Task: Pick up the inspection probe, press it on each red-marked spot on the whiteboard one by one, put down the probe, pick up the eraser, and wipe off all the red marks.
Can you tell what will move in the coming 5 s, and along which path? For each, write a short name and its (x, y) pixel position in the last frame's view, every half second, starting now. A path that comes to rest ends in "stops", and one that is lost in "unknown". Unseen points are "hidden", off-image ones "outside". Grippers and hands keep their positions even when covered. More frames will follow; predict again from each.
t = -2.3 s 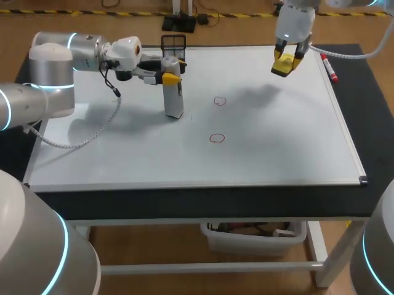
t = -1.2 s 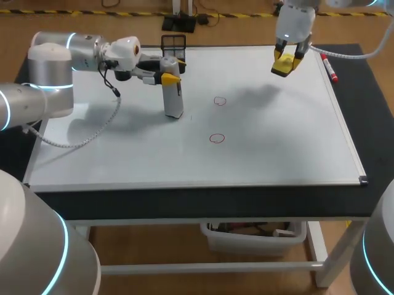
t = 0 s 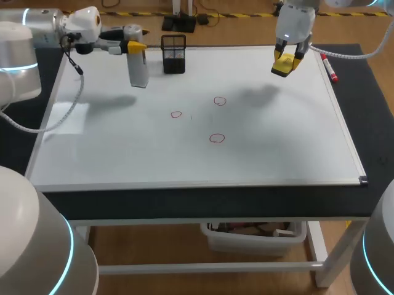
gray inspection probe: (137, 57) (122, 55) (116, 56) stops
yellow whiteboard eraser: (284, 65) (284, 65) (284, 65) (284, 65) (283, 65) (261, 71) (223, 76) (195, 85) (179, 96) (171, 108) (168, 114)
robot's left gripper: (143, 38) (128, 36) (121, 37) stops
robot's right gripper: (287, 63) (287, 63) (287, 63) (287, 63) (287, 63) (264, 69) (226, 73) (195, 81) (174, 102) (169, 111) (168, 112)

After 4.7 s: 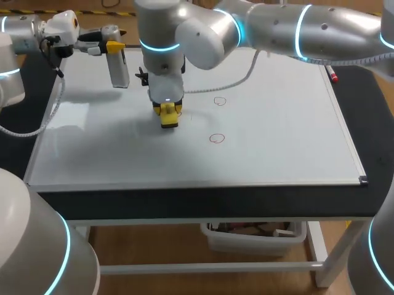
yellow whiteboard eraser: (168, 113) (169, 114) (172, 116) (180, 117) (186, 115) (188, 106) (189, 96) (180, 98) (173, 107) (174, 110) (181, 110)
robot's right gripper: (169, 111) (168, 113) (172, 114) (182, 116) (188, 114) (189, 97) (192, 92) (179, 96) (173, 105) (174, 108) (183, 109)

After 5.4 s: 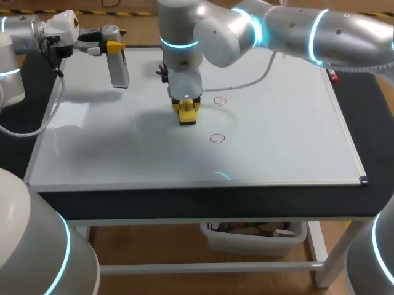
gray inspection probe: (116, 57) (116, 57) (116, 57) (116, 57) (116, 57) (116, 57) (116, 57) (116, 57) (123, 60) (134, 64) (145, 68)
yellow whiteboard eraser: (187, 110) (195, 99) (203, 88) (227, 83) (252, 81) (276, 81) (290, 76) (294, 72) stops
robot's left gripper: (120, 38) (120, 38) (120, 38) (120, 38) (120, 38) (120, 38) (120, 38) (120, 38) (120, 38) (123, 40) (150, 49)
robot's right gripper: (188, 109) (195, 97) (204, 86) (228, 79) (255, 79) (282, 80) (295, 75) (297, 72) stops

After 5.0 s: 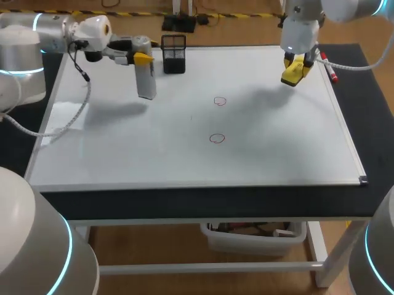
gray inspection probe: (145, 68) (174, 69) (199, 72) (209, 73) (216, 73) (221, 74) (221, 74) (221, 73) (219, 71) (217, 69) (204, 64)
robot's left gripper: (150, 49) (181, 51) (208, 54) (226, 58) (228, 56) (230, 56) (231, 58) (231, 58) (231, 58) (228, 53) (214, 45)

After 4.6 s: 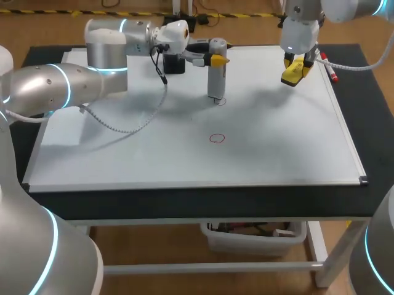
gray inspection probe: (217, 68) (201, 63) (178, 60) (159, 60) (147, 61) stops
yellow whiteboard eraser: (295, 71) (295, 71) (295, 71) (295, 71) (295, 71) (295, 71) (274, 70) (243, 72) (222, 82) (212, 94) (211, 98)
robot's left gripper: (226, 51) (209, 45) (185, 42) (165, 41) (151, 42) stops
robot's right gripper: (298, 71) (298, 71) (298, 71) (298, 71) (298, 71) (298, 71) (278, 70) (244, 70) (222, 82) (213, 94) (212, 98)

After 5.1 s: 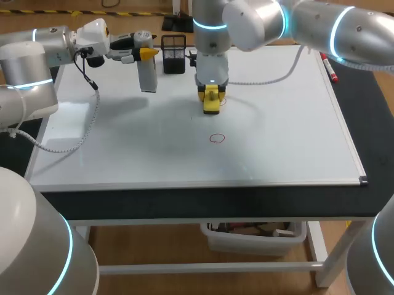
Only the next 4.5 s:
gray inspection probe: (146, 61) (146, 61) (146, 61) (146, 61) (146, 61) (146, 61) (146, 61) (146, 61) (151, 65) (157, 70)
yellow whiteboard eraser: (211, 98) (221, 98) (232, 100) (238, 95) (246, 82) (268, 77) (284, 76) (288, 76) stops
robot's left gripper: (152, 43) (152, 43) (152, 43) (152, 43) (152, 43) (152, 43) (152, 43) (152, 43) (153, 44) (169, 58)
robot's right gripper: (213, 98) (223, 99) (234, 100) (239, 94) (248, 81) (273, 74) (287, 76) (292, 76) stops

